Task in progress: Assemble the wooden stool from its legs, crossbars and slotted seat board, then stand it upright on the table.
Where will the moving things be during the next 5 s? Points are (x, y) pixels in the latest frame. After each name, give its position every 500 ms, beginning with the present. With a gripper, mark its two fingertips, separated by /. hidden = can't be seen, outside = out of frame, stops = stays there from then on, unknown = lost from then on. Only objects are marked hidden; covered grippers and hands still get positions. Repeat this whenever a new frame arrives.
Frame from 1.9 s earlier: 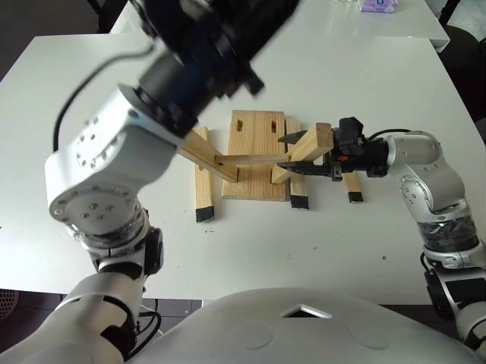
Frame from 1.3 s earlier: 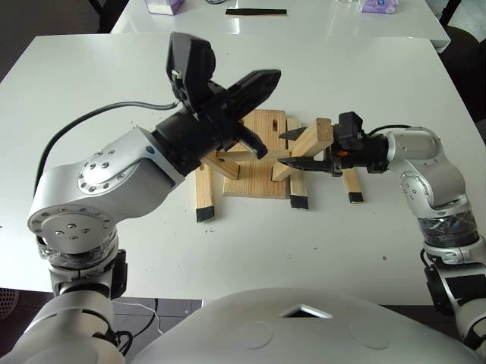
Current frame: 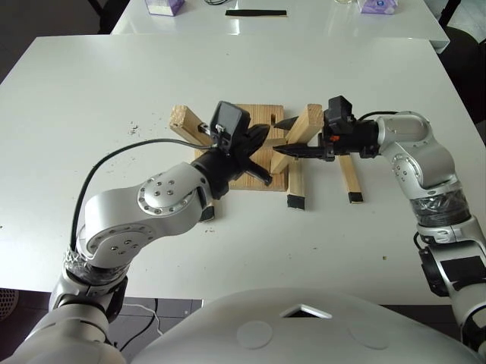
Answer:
partly assembled wooden stool: (252, 146) (251, 143) (254, 143) (263, 144) (259, 143) (260, 140) (262, 138) (262, 138) (263, 138) (257, 139) (263, 139)
left gripper: (267, 124)/(270, 127) (264, 138)/(267, 141) outside (205, 89)/(209, 93) (193, 105)/(197, 108) (168, 124)/(171, 126) (156, 132)/(159, 132) (159, 131)/(162, 131) (171, 121)/(175, 120) (181, 116)/(185, 115) (199, 120)/(202, 120)
right gripper: (273, 148)/(273, 126) (271, 144)/(272, 122) (274, 144)/(275, 123) (283, 146)/(283, 124) (283, 147)/(284, 122) (294, 144)/(300, 113) (316, 144)/(326, 115) (324, 129)/(335, 114) (331, 110)/(337, 107) (325, 109)/(329, 107) (320, 115)/(324, 113)

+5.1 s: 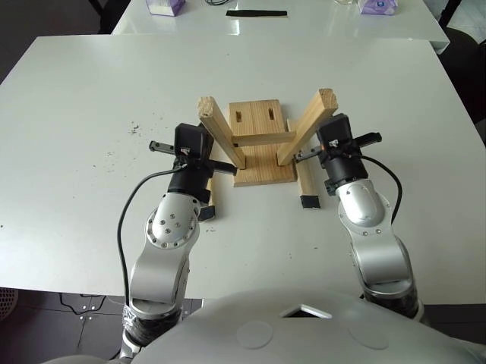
partly assembled wooden stool: (265, 139) (252, 139) (250, 138) (250, 138) (250, 137) (251, 136) (251, 136) (251, 136) (239, 139) (223, 146) (222, 144)
slotted wooden leg with black tip: (204, 174) (204, 174) (204, 174) (204, 174) (204, 174) (204, 174) (204, 174) (204, 174) (201, 176) (181, 172) (174, 170)
short wooden crossbar with black ends: hidden hidden (351, 177) (351, 177) (351, 177) (351, 177) (351, 177) (351, 177) (351, 177) (354, 177) (358, 188)
left gripper: (203, 121)/(207, 121) (176, 76)/(182, 76) (164, 6)/(171, 7) (188, 22)/(193, 24) (191, 60)/(195, 63) (161, 131)/(165, 133) (152, 158)/(156, 160) (191, 176)/(192, 179) (220, 165)/(222, 168) (213, 160)/(216, 162) (181, 163)/(184, 166)
right gripper: (320, 116)/(323, 115) (311, 79)/(314, 76) (309, 19)/(313, 15) (279, 40)/(282, 35) (276, 67)/(278, 63) (311, 103)/(314, 100) (308, 108)/(310, 105) (295, 133)/(297, 130) (273, 141)/(274, 137) (244, 161)/(244, 158) (292, 119)/(292, 116)

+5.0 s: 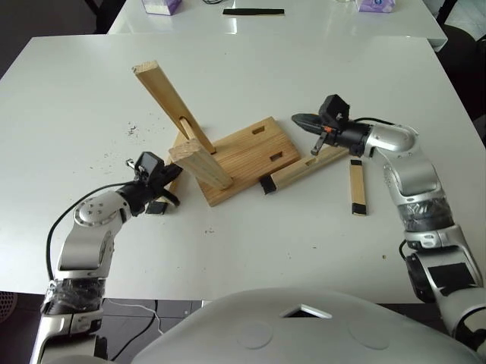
partly assembled wooden stool: (222, 144) (223, 144) (224, 143) (222, 136) (219, 127) (222, 126) (227, 125) (238, 124) (246, 124) (252, 125) (253, 127)
slotted wooden leg with black tip: (174, 170) (174, 170) (173, 169) (169, 165) (166, 160) stops
slotted wooden leg with black tip: (306, 168) (306, 168) (307, 168) (312, 175) (318, 184) stops
left gripper: (181, 163)/(184, 166) (196, 179)/(197, 182) (204, 191)/(205, 194) (198, 185)/(200, 188) (188, 161)/(190, 164) (192, 160)/(194, 163) (212, 174)/(214, 177) (230, 170)/(231, 173) (225, 166)/(227, 169) (230, 171)/(232, 174) (214, 160)/(216, 163)
right gripper: (292, 119)/(292, 116) (293, 135)/(293, 132) (295, 143)/(295, 140) (296, 156)/(296, 153) (299, 171)/(299, 168) (303, 150)/(303, 147) (295, 128)/(296, 125) (285, 148)/(286, 145) (284, 159)/(285, 156) (292, 165)/(293, 162) (294, 160)/(295, 157)

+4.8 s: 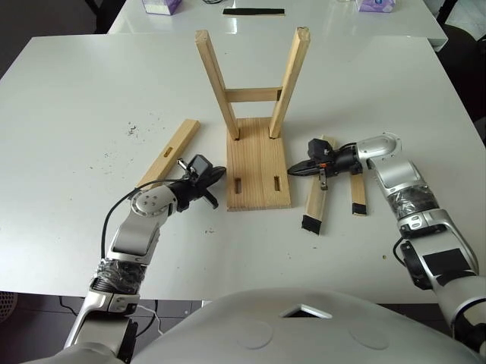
short wooden crossbar with black ends: (358, 188) (358, 188) (358, 188) (358, 186) (357, 184) (357, 181) (361, 173) (363, 171) (364, 169) (404, 73) hidden
left gripper: (225, 167)/(226, 170) (198, 149)/(200, 152) (182, 50)/(186, 51) (178, 45)/(181, 45) (173, 40)/(177, 40) (169, 35)/(172, 35) (173, 34)/(177, 34) (169, 42)/(172, 42) (160, 48)/(164, 48) (148, 18)/(156, 18) outside
right gripper: (287, 173)/(288, 170) (305, 142)/(306, 139) (359, 149)/(369, 146) (353, 158)/(366, 153) (347, 168)/(362, 160) (341, 177)/(359, 167) (347, 171)/(364, 162) (354, 177)/(369, 170) (362, 181)/(374, 176) (395, 87)/(407, 86) (387, 11)/(401, 12)

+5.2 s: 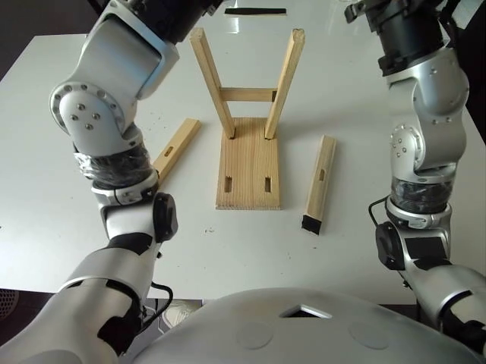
short wooden crossbar with black ends: hidden hidden (308, 0) (278, 12) (276, 20) (279, 22) (266, 26) (225, 72) (175, 112) (138, 117) (139, 143)
left gripper: outside outside (243, 0)/(251, 0) (251, 0)/(260, 0) (247, 0)/(257, 0) (249, 0)/(258, 0) (240, 0)/(248, 2) (218, 38)/(225, 47) (175, 92)/(184, 105) (138, 98)/(148, 110) (140, 125)/(149, 137)
right gripper: (368, 0)/(384, 0) (333, 0)/(351, 0) (298, 0)/(319, 0) (275, 26)/(291, 15) (277, 37)/(292, 27) (280, 38)/(294, 28) (282, 55)/(304, 31) (328, 30)/(360, 14) (380, 0)/(414, 0) (418, 1)/(451, 2) (426, 3)/(457, 6)

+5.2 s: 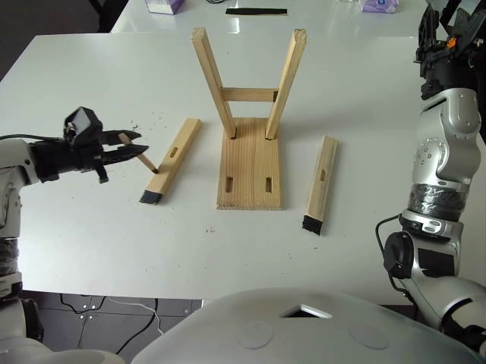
slotted wooden leg with black tip: (171, 161) (181, 163) (185, 164) (191, 162) (191, 162) (191, 162) (191, 163) (190, 163) (189, 165) (188, 167) (187, 169)
short wooden crossbar with black ends: (139, 153) (155, 162) (155, 172) (166, 146) (167, 135) (168, 131) (169, 137) (171, 142) (173, 142) (172, 145) (171, 148)
left gripper: (141, 136)/(149, 147) (158, 144)/(165, 155) (158, 155)/(166, 166) (166, 127)/(174, 139) (168, 117)/(175, 129) (171, 113)/(177, 126) (172, 120)/(178, 133) (174, 125)/(179, 138) (176, 127)/(180, 140) (166, 139)/(172, 155) (155, 151)/(163, 169)
right gripper: (429, 4)/(460, 8) (422, 3)/(453, 6) (412, 0)/(442, 0) (409, 2)/(437, 2) (402, 17)/(429, 17) (397, 29)/(424, 30) (396, 37)/(422, 39) (394, 45)/(420, 46) (390, 50)/(414, 52) (384, 60)/(408, 62) (379, 70)/(401, 72)

